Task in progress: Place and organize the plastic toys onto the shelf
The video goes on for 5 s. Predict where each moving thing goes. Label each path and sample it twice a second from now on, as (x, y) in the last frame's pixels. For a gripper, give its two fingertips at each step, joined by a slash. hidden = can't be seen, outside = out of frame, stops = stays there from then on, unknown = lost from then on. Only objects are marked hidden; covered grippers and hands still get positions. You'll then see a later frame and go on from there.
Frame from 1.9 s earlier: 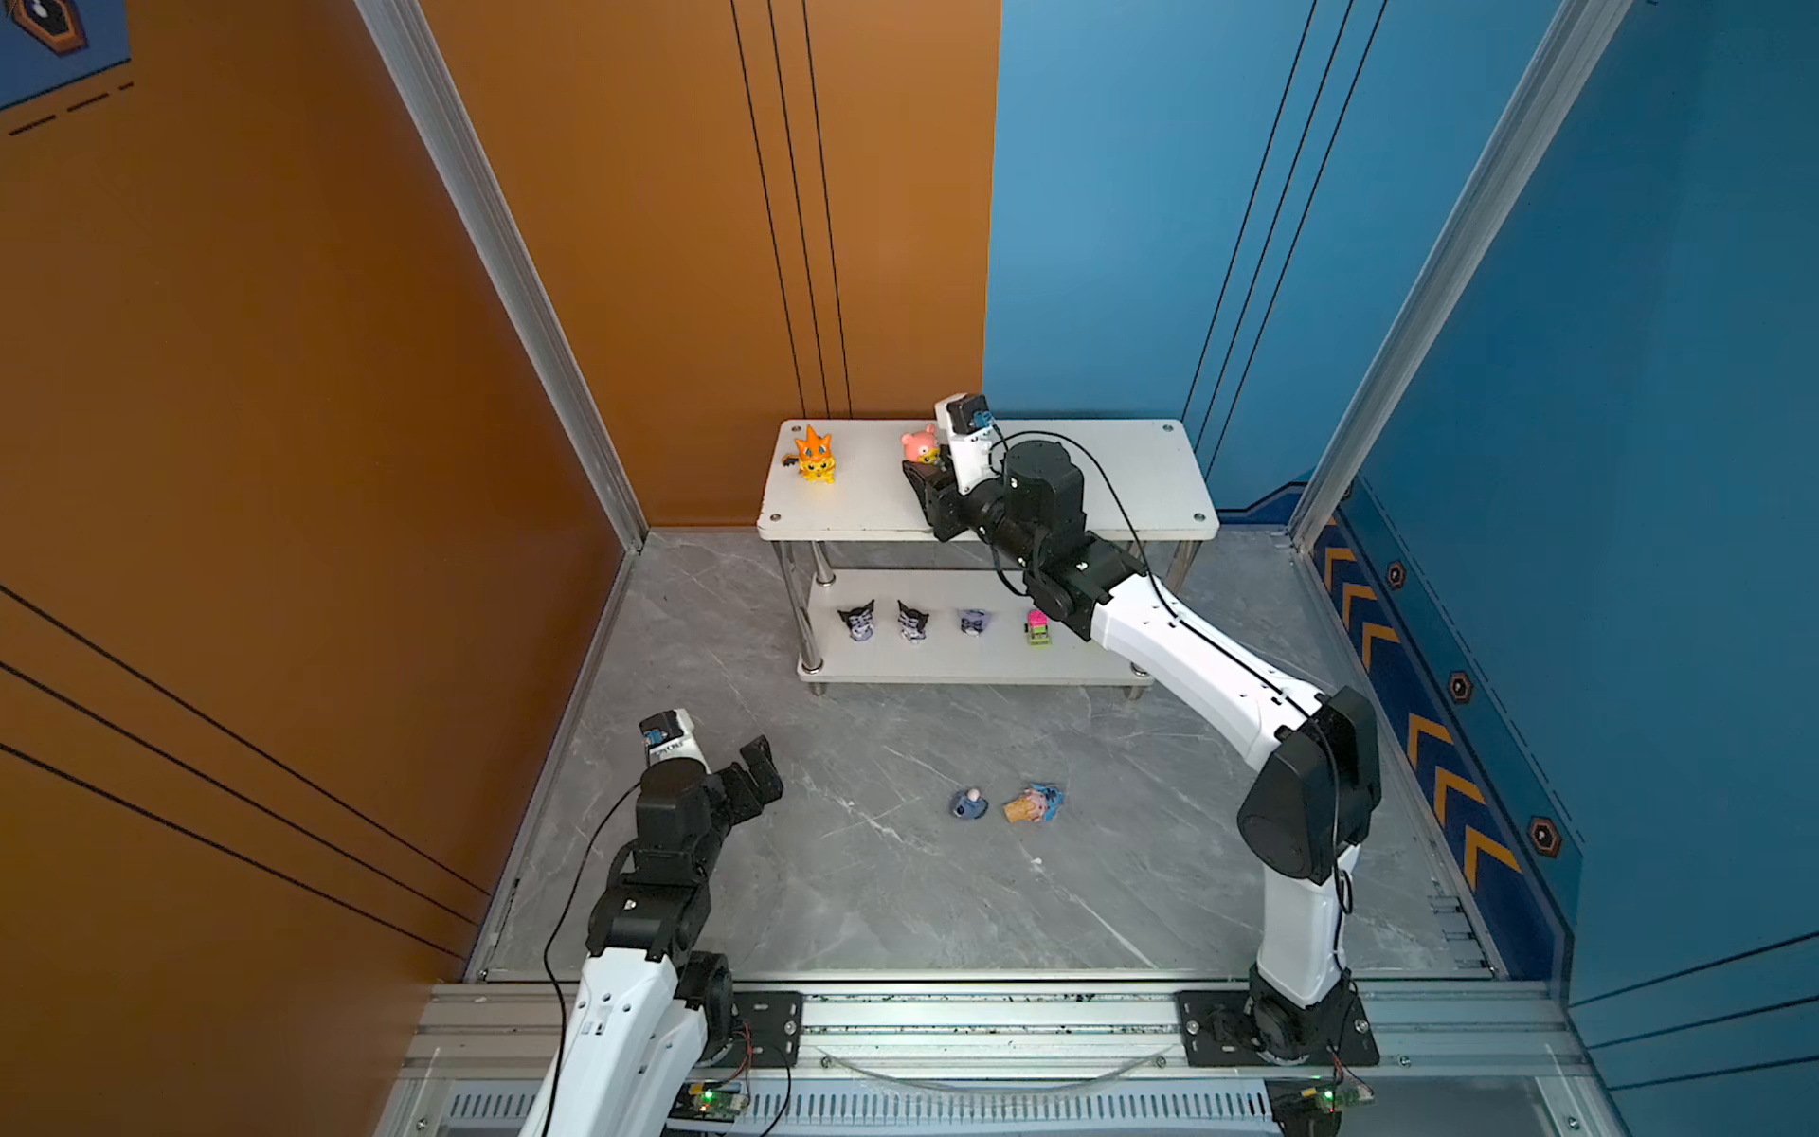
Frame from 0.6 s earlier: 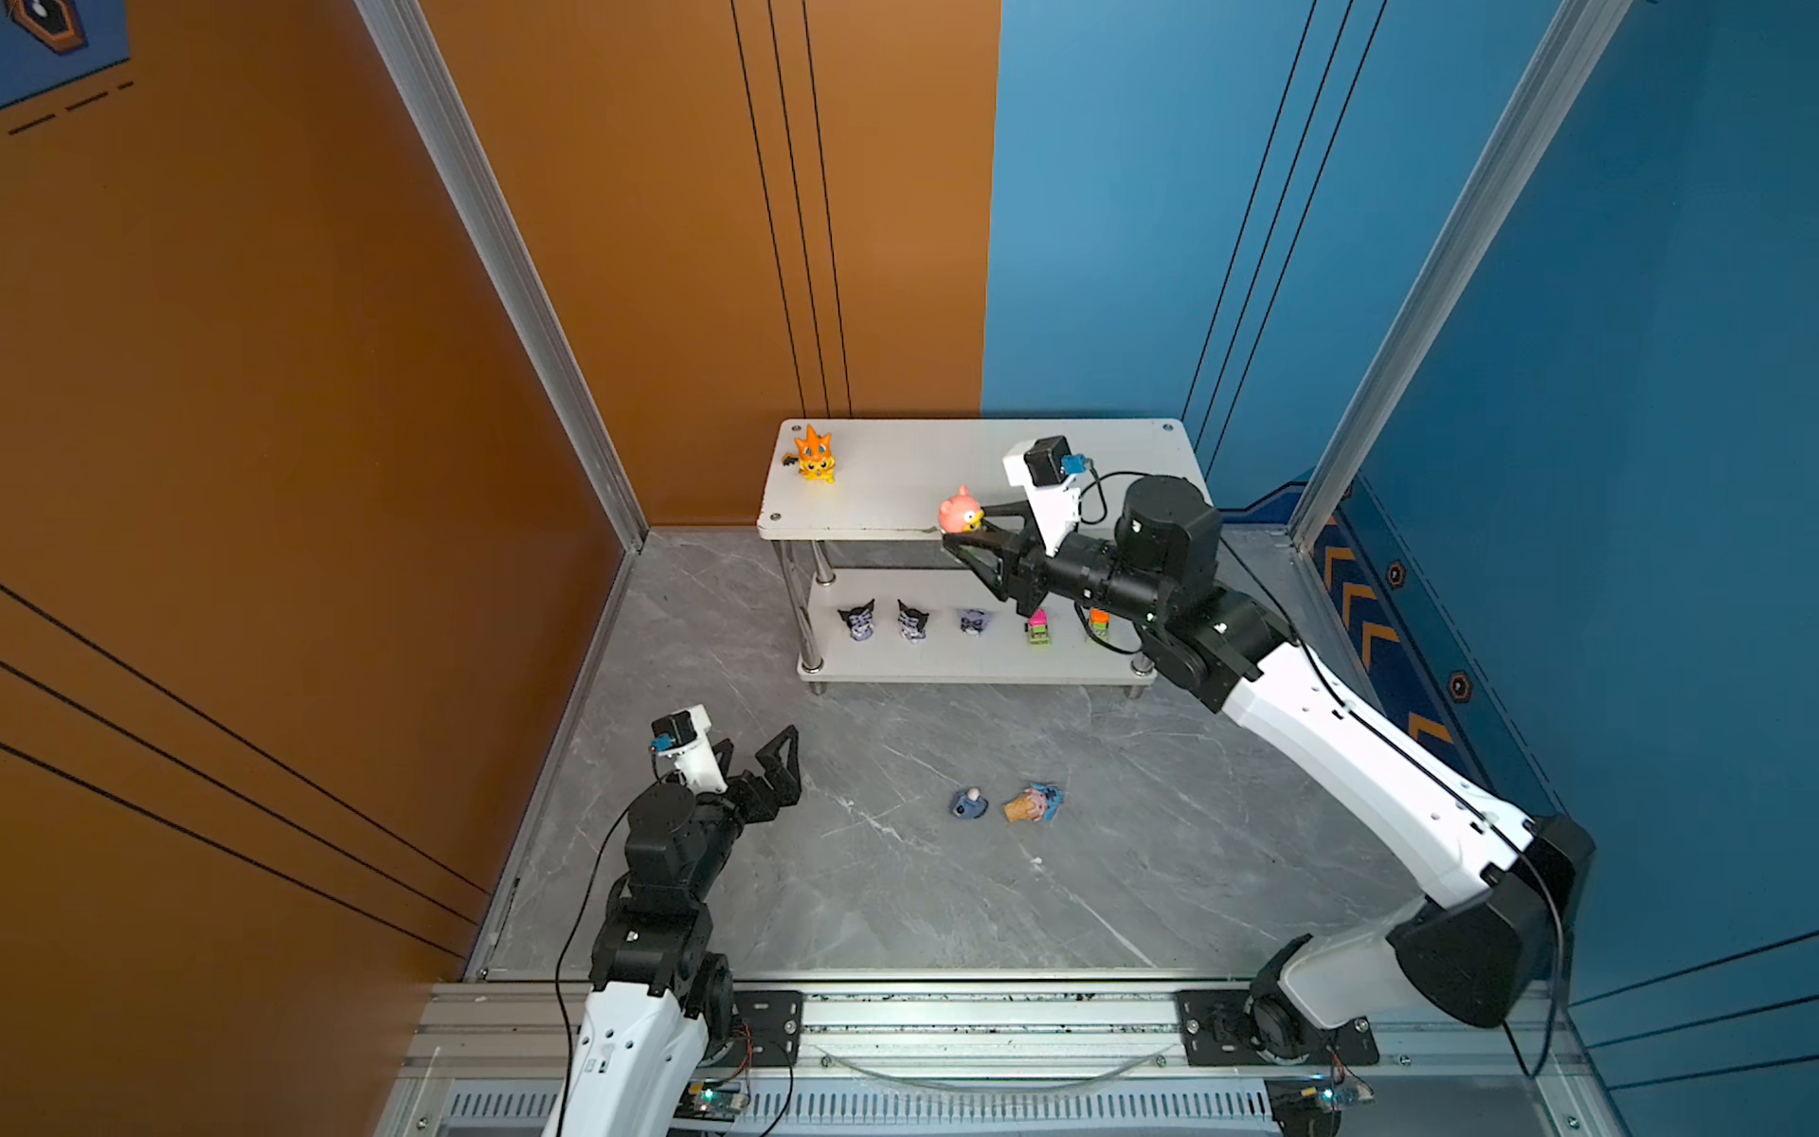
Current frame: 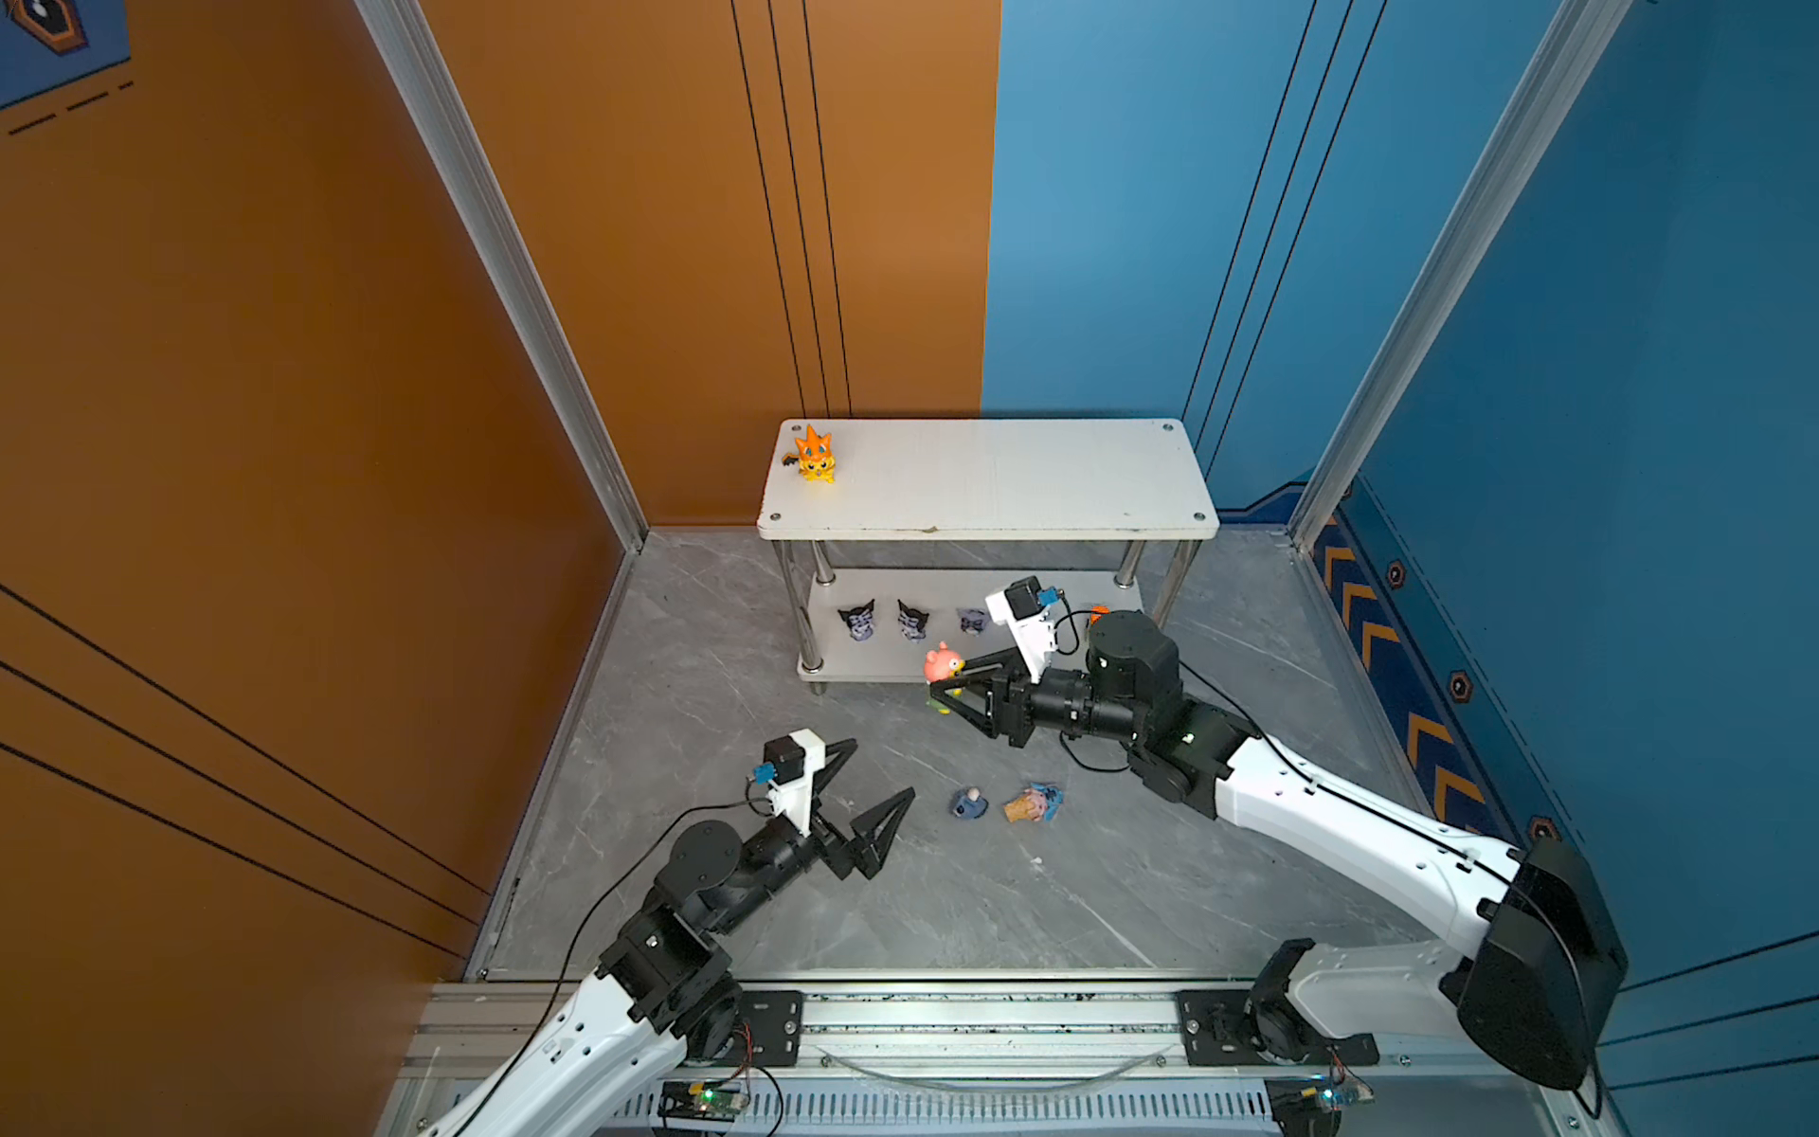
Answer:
pink toy with green base: (944, 671) (927, 699) stops
robot's left gripper: (857, 746)/(913, 793) (874, 716)/(942, 769) (883, 700)/(950, 752) (901, 705)/(946, 742) (911, 709)/(948, 740) (915, 715)/(945, 741) (916, 716)/(945, 742) (919, 717)/(947, 744) stops
robot's right gripper: (934, 688)/(948, 674) (918, 715)/(931, 701) (917, 727)/(930, 715) stops

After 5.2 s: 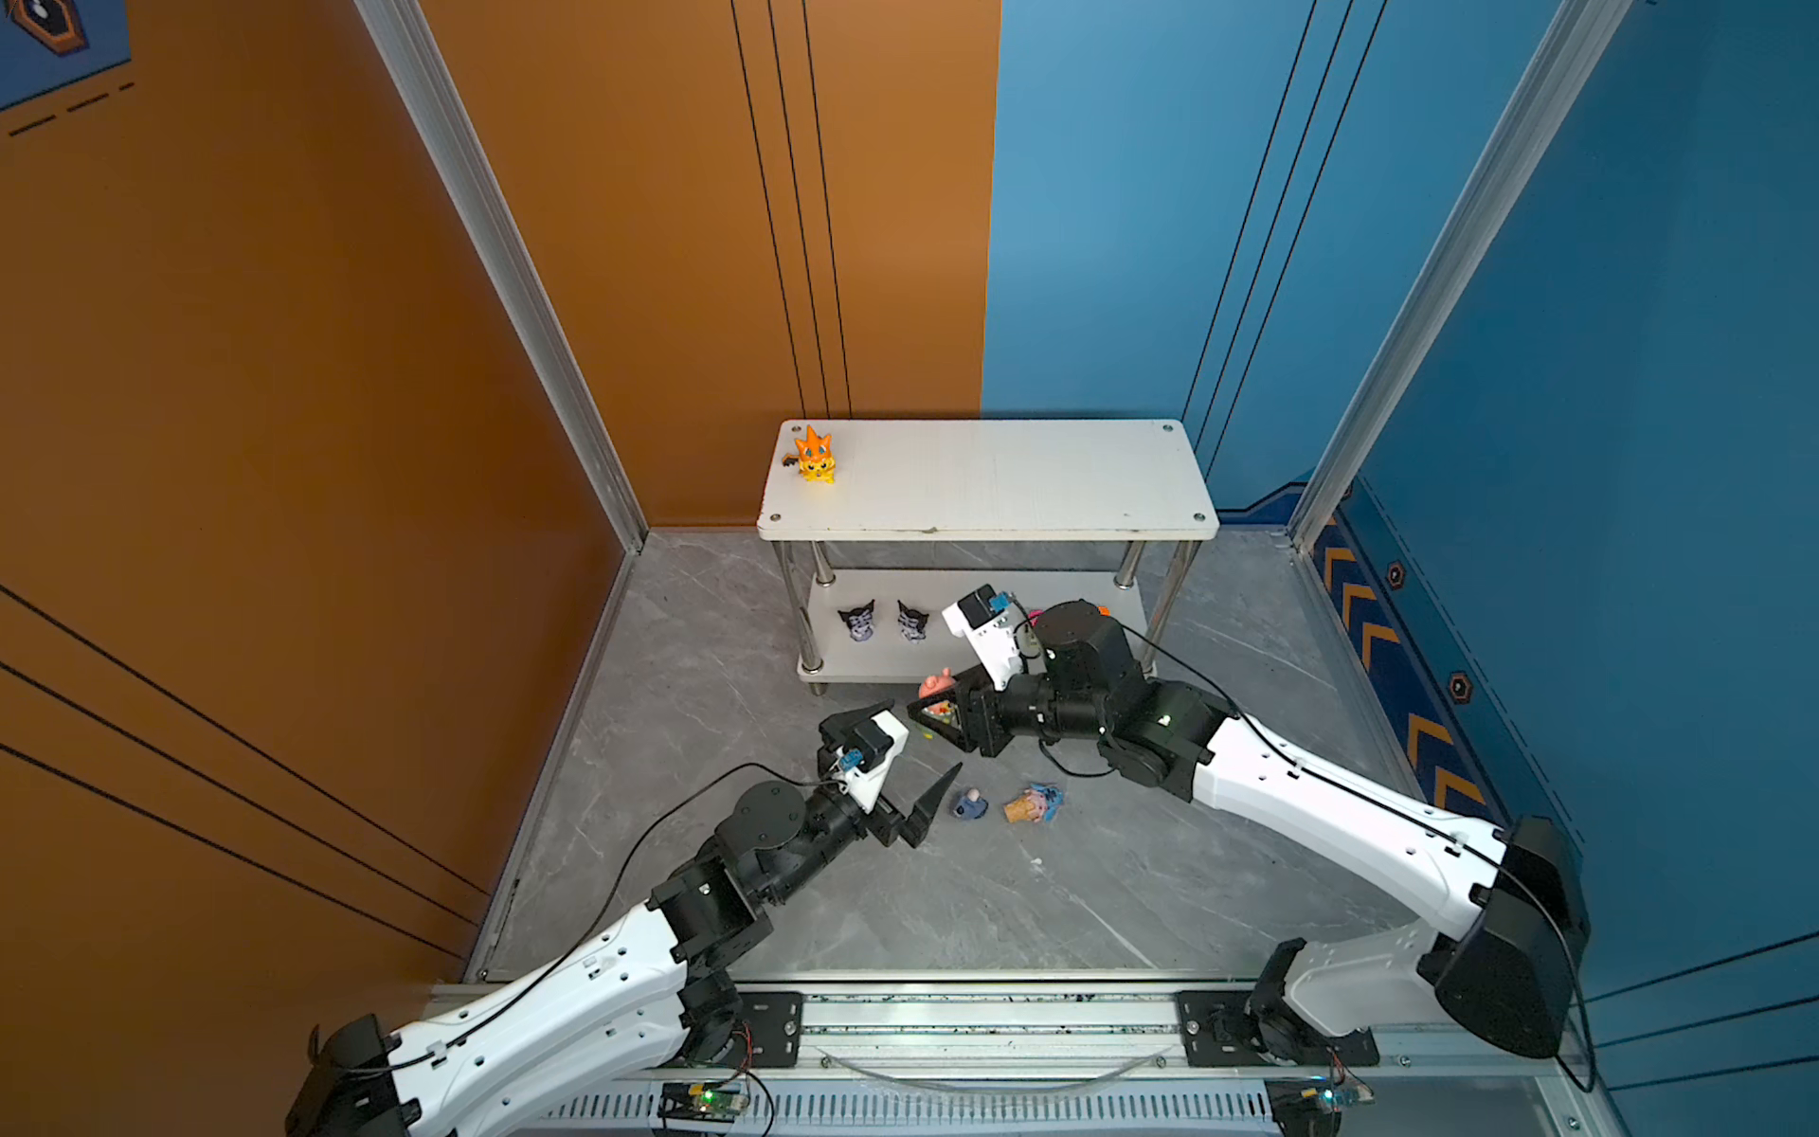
pink toy with green base: (938, 696) (909, 557) (895, 489) (931, 443) stops
robot's left gripper: (895, 704)/(959, 766) (862, 709)/(931, 766) (847, 716)/(917, 768) stops
robot's right gripper: (911, 709)/(931, 694) (880, 570)/(909, 545) (882, 495)/(911, 474) (916, 445)/(945, 431) (905, 448)/(934, 434) stops

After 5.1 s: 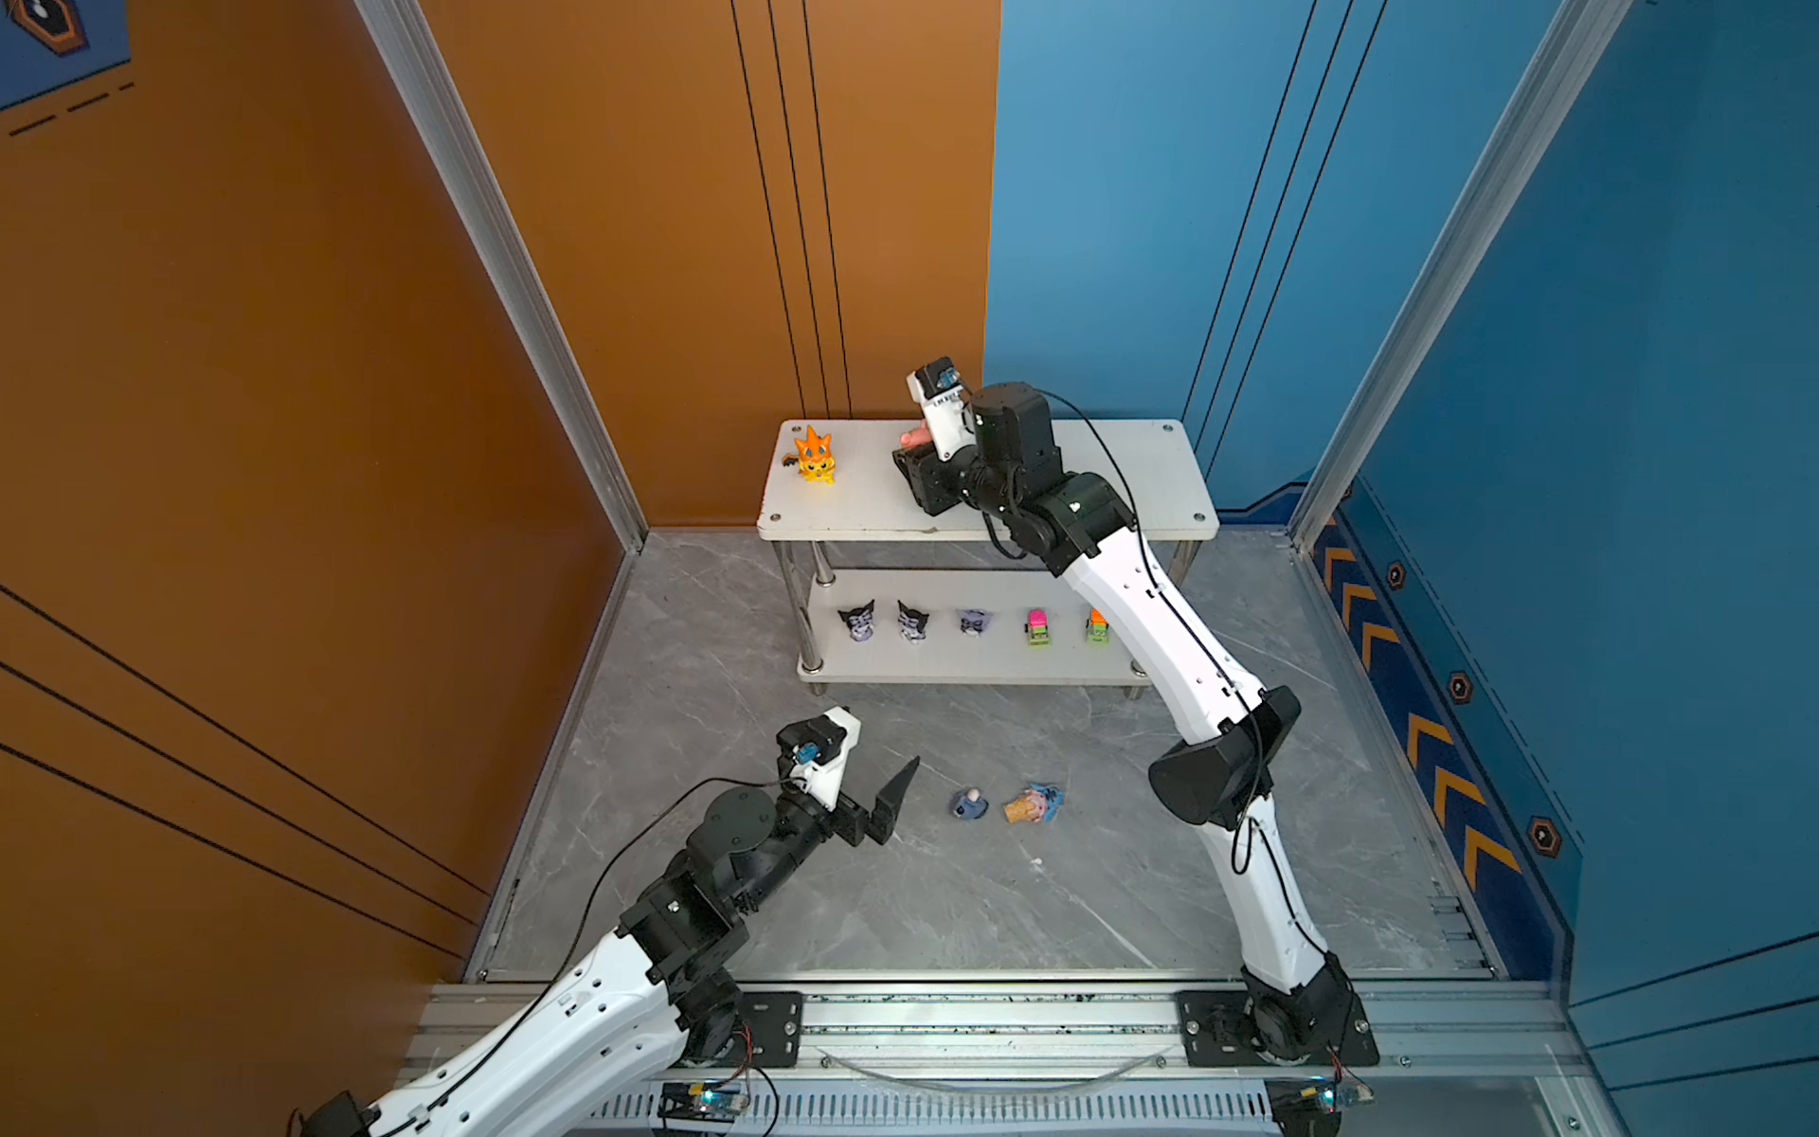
robot's left gripper: (848, 711)/(916, 759) (848, 711)/(916, 759) (847, 711)/(915, 759) (846, 711)/(914, 759) (845, 711)/(914, 759) (848, 715)/(915, 764) (890, 738)/(948, 794) (997, 764)/(1024, 814) (1011, 814)/(1025, 850) (1014, 804)/(1029, 843) (1032, 792)/(1045, 835)
robot's right gripper: (896, 455)/(928, 439) (892, 457)/(931, 437) (893, 463)/(940, 440) (889, 479)/(935, 454) (911, 485)/(959, 457) (991, 548)/(1042, 514) (1103, 713)/(1153, 691) (1137, 735)/(1184, 728) (1136, 746)/(1180, 743) (1128, 740)/(1172, 737) (1124, 741)/(1166, 738)

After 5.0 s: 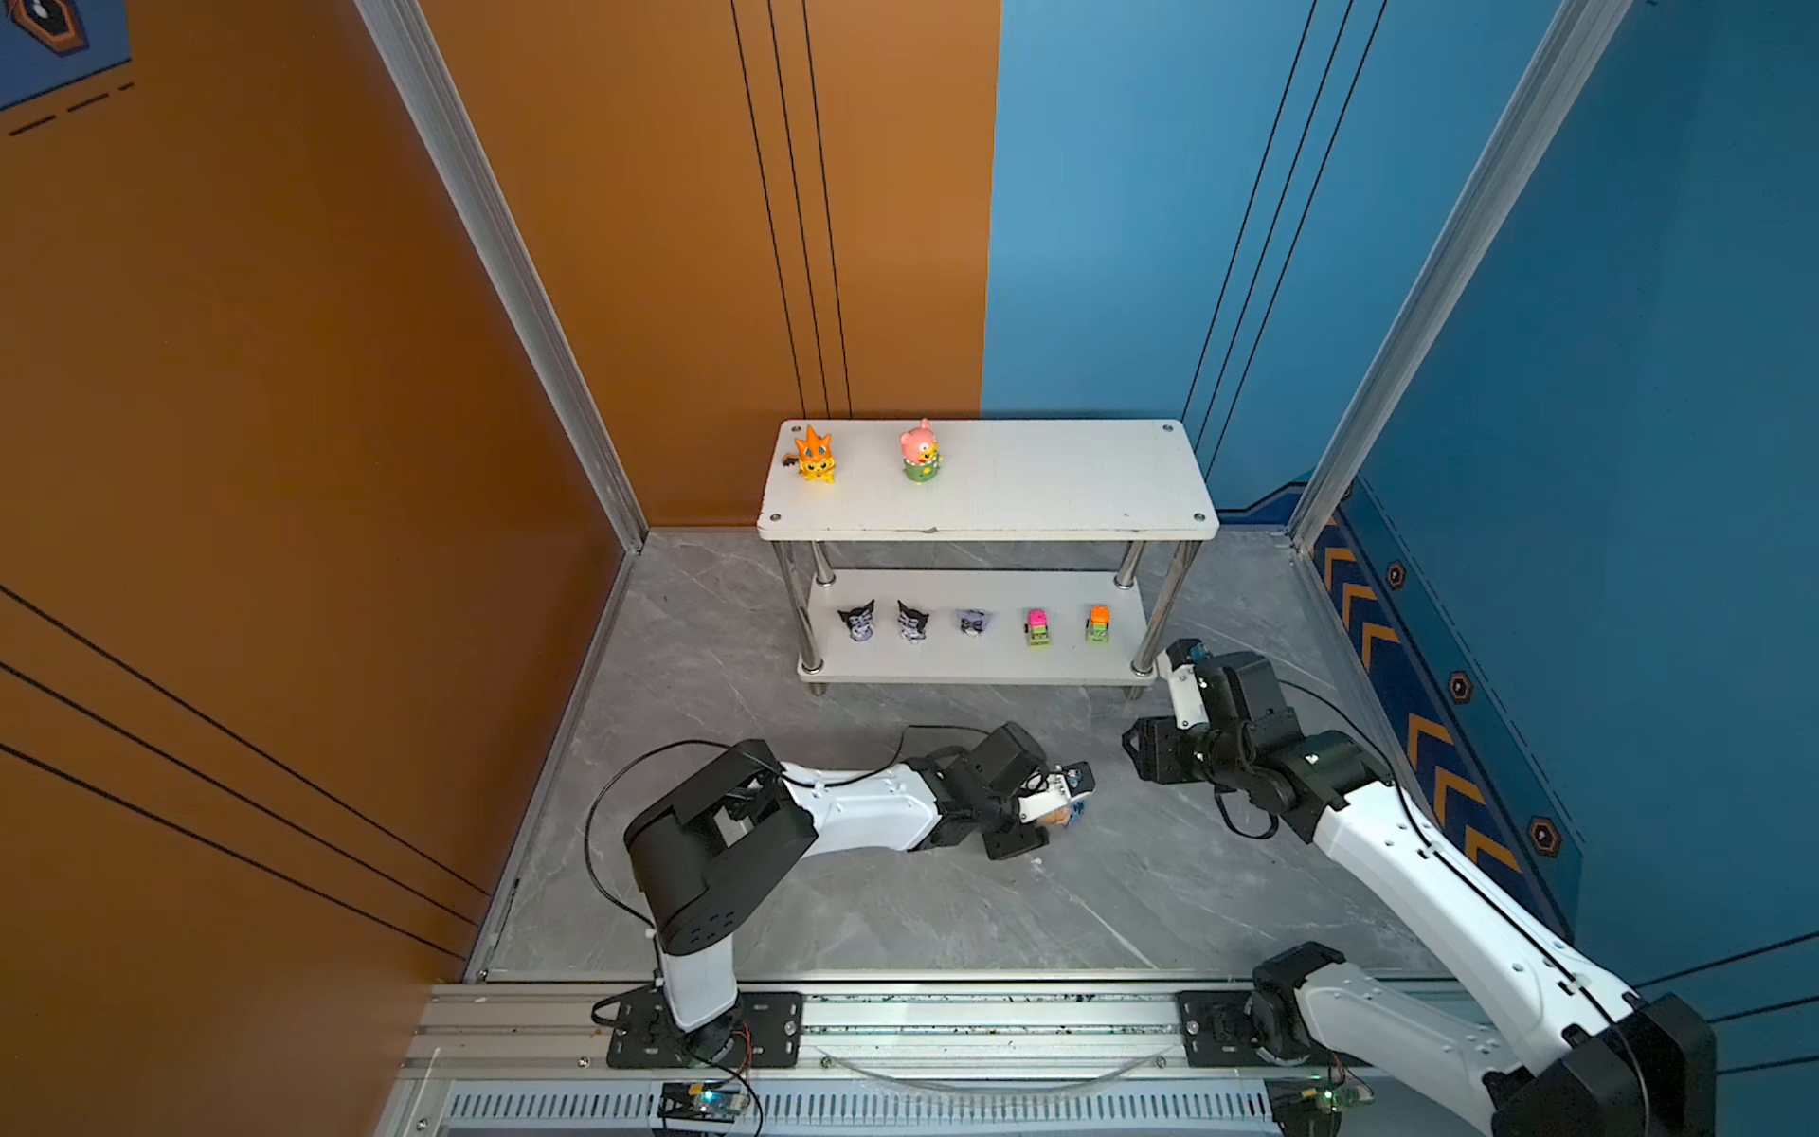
blue and pink ice cream cone toy: (1060, 813) (1058, 809) (1046, 789) (1028, 752) (1025, 732) (1013, 707) (986, 667) (985, 664) (981, 658) (983, 647) (981, 637)
robot's left gripper: (1032, 792)/(1045, 835) (1037, 802)/(1043, 823) (1017, 786)/(1024, 801) (1013, 764)/(1019, 777) (1012, 754)/(1014, 768) (998, 719)/(996, 734) (985, 693)/(982, 705) (982, 690)/(979, 702) (980, 688)/(976, 700) (977, 683)/(974, 696) (972, 674)/(970, 686)
robot's right gripper: (1124, 741)/(1166, 738) (1124, 745)/(1166, 743) (1114, 737)/(1154, 735) (1075, 729)/(1107, 718) (1062, 710)/(1078, 672) (1083, 735)/(1075, 673) (1032, 717)/(1021, 652) (991, 689)/(988, 630) (971, 690)/(966, 630) (960, 672)/(955, 640) (954, 661)/(952, 634)

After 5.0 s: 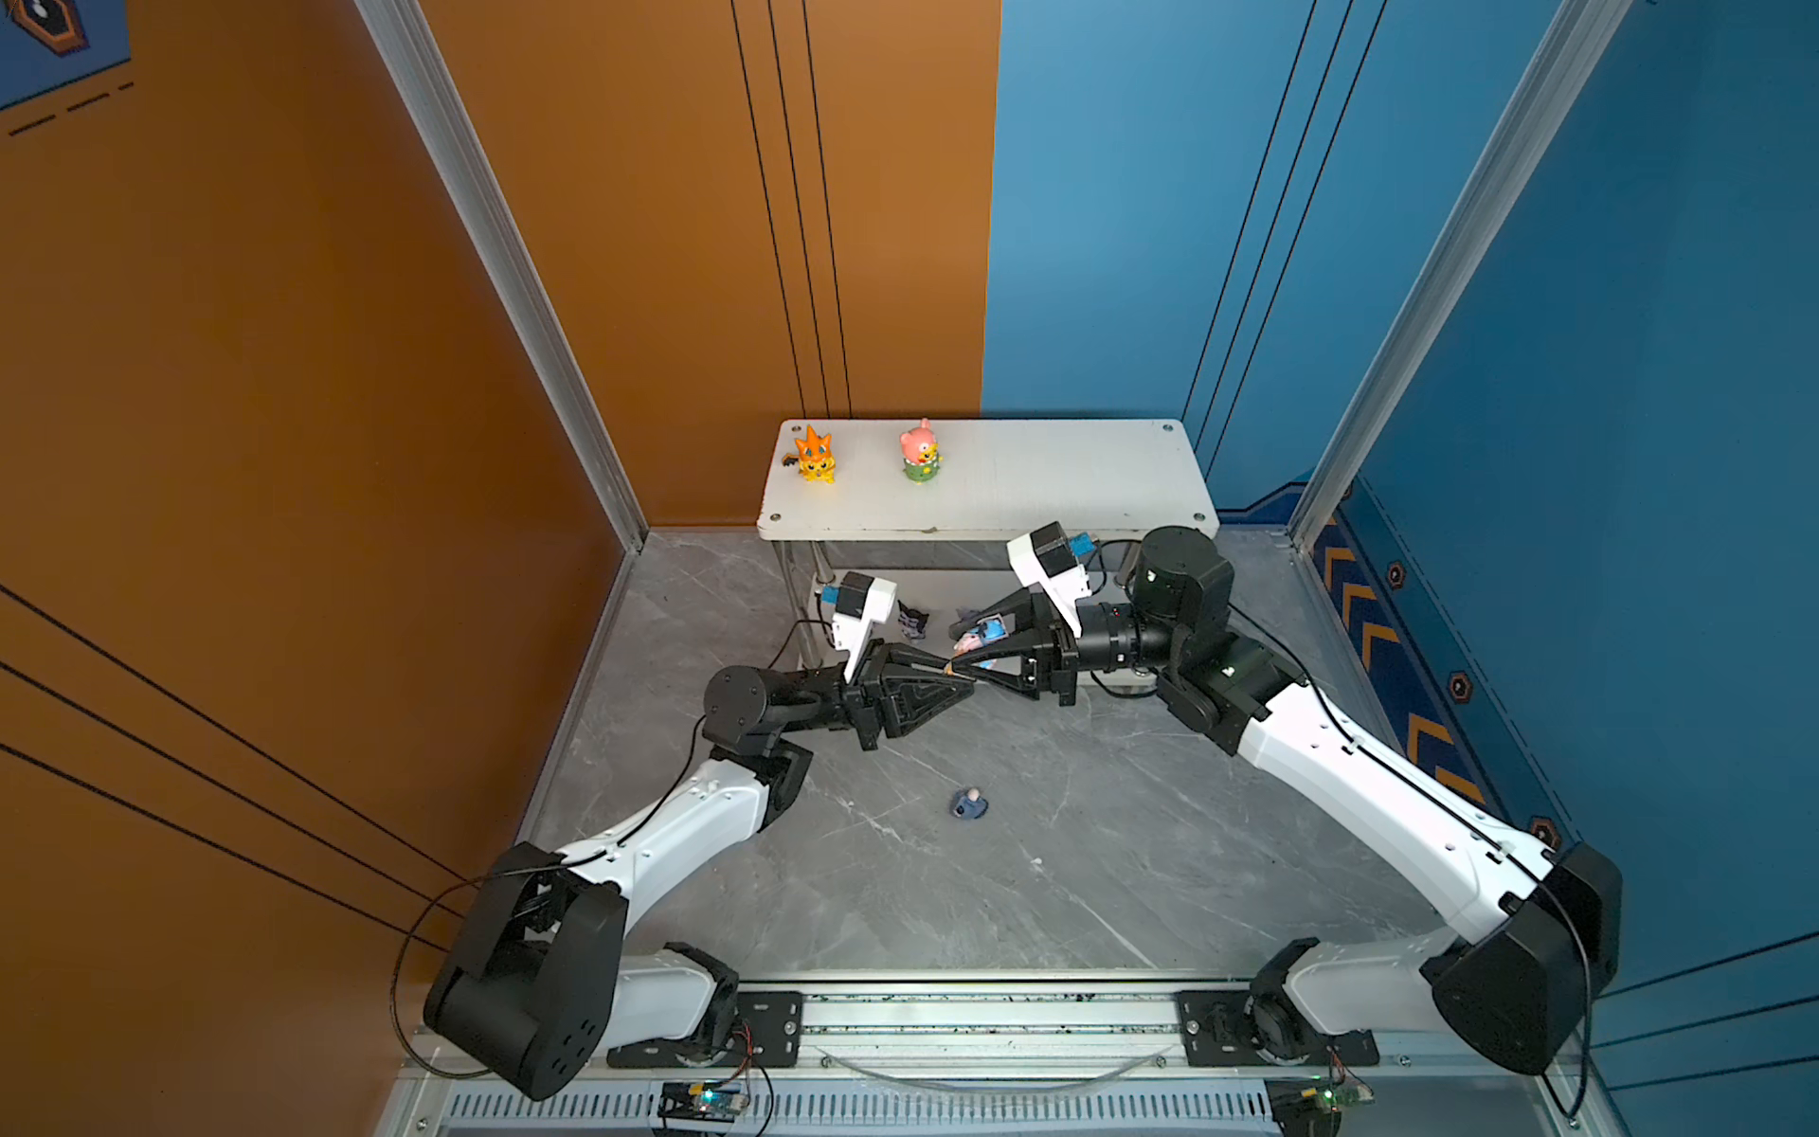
blue and pink ice cream cone toy: (981, 637) (983, 586) hidden hidden hidden hidden hidden hidden hidden hidden hidden
robot's left gripper: (972, 674)/(970, 686) (964, 669)/(973, 721) (966, 701)/(991, 753) stops
robot's right gripper: (954, 661)/(952, 634) (956, 573)/(971, 549) (965, 465)/(993, 445) (1023, 452)/(1050, 433) (1017, 447)/(1044, 431) (1023, 445)/(1051, 431) (1021, 451)/(1047, 437) (1018, 453)/(1046, 437) (1009, 461)/(1045, 442) (1015, 458)/(1047, 441) (1001, 465)/(1047, 441)

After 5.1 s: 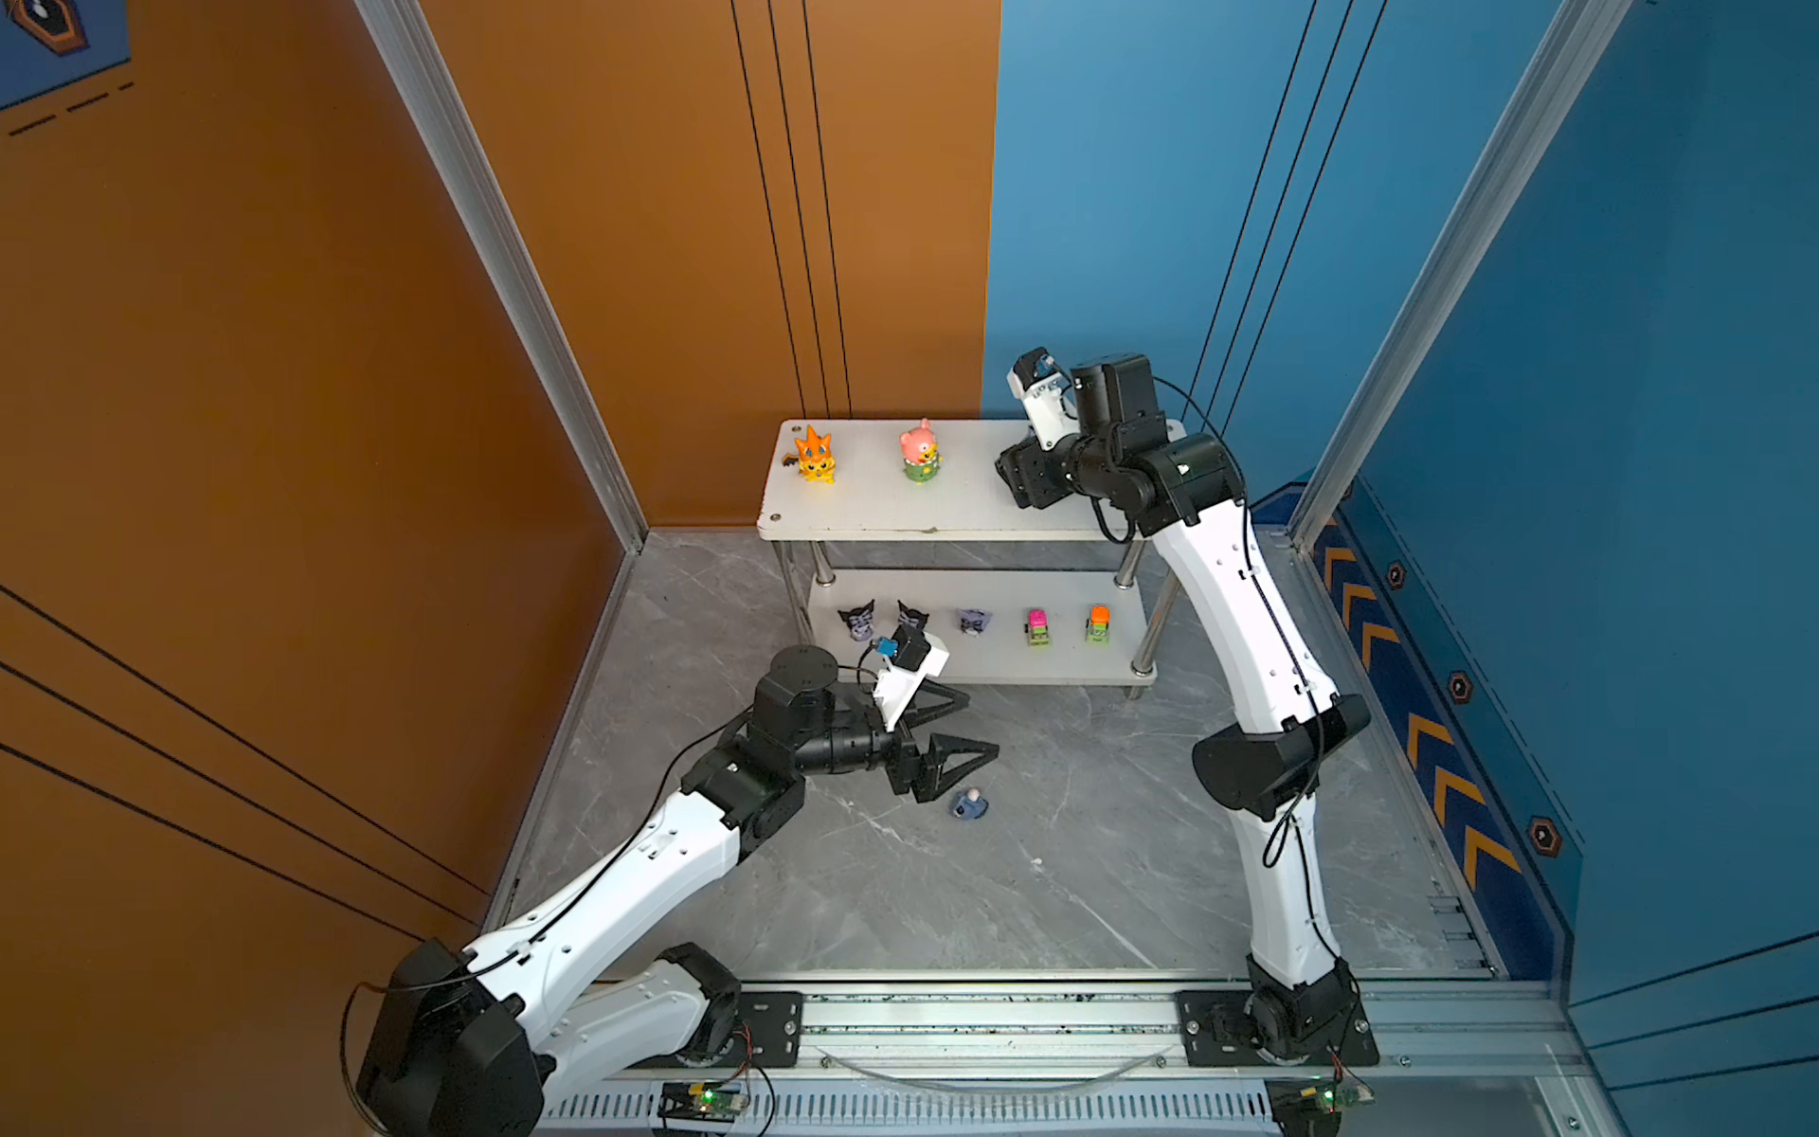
robot's left gripper: (969, 702)/(996, 752) (969, 702)/(996, 752) (969, 702)/(996, 752) (968, 701)/(996, 752) (967, 705)/(996, 759) (951, 740)/(990, 791) (936, 788)/(964, 812) (950, 807)/(972, 828) (951, 790)/(975, 813) stops
robot's right gripper: (999, 466)/(1047, 441) (1011, 464)/(1060, 439) (1023, 458)/(1074, 433) (1047, 459)/(1100, 436) (1101, 532)/(1152, 512) (1131, 715)/(1176, 690) (1081, 780)/(1121, 758) (1073, 779)/(1112, 761) (1064, 777)/(1102, 760) (1065, 775)/(1103, 759) (1057, 782)/(1091, 774)

